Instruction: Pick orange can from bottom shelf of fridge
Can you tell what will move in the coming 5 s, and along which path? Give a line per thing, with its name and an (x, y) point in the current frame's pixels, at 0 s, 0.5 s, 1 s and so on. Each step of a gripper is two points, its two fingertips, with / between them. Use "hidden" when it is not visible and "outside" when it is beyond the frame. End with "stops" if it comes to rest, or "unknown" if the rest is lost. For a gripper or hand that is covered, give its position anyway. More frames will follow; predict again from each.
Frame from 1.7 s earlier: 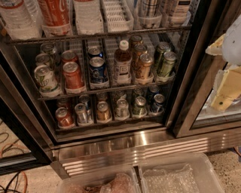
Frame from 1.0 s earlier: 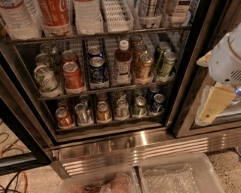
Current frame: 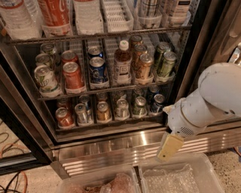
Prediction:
robot gripper: (160, 160)/(163, 109) (149, 167)/(156, 119) (138, 173)/(149, 129) (126, 181)/(142, 140) (120, 181)/(140, 145) (119, 176)/(141, 141) (114, 165)/(142, 134) (109, 156)/(141, 129) (104, 155)/(137, 129) (96, 155)/(130, 130) (83, 150)/(118, 128)

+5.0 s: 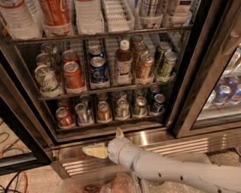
robot gripper: (83, 150)/(118, 128) (82, 148)/(118, 127) (82, 144)/(117, 125) (82, 139)/(115, 123) (86, 133)/(111, 123) (89, 128)/(111, 121) (89, 126)/(114, 117) (91, 121)/(117, 113) (93, 116)/(118, 110) (93, 115)/(116, 109) (93, 113)/(113, 109)

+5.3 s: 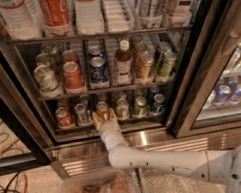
robot gripper: (93, 112)/(111, 109) (94, 112)/(105, 109) (95, 111)/(99, 109) (94, 113)/(98, 110) (92, 116)/(97, 114) (92, 117)/(96, 116) (92, 117)/(96, 116) (88, 117)/(101, 113) (79, 123)/(111, 111) (78, 126)/(114, 112) (83, 125)/(112, 113)

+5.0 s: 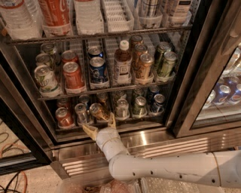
robot gripper: (83, 125)/(112, 113) (87, 121)/(107, 114) (86, 121)/(108, 113) (87, 116)/(109, 107) (88, 114)/(109, 106) (90, 113)/(109, 106) (91, 113)/(109, 106) (92, 111)/(110, 105) (94, 109)/(111, 103) (94, 109)/(111, 103) (94, 112)/(112, 106)

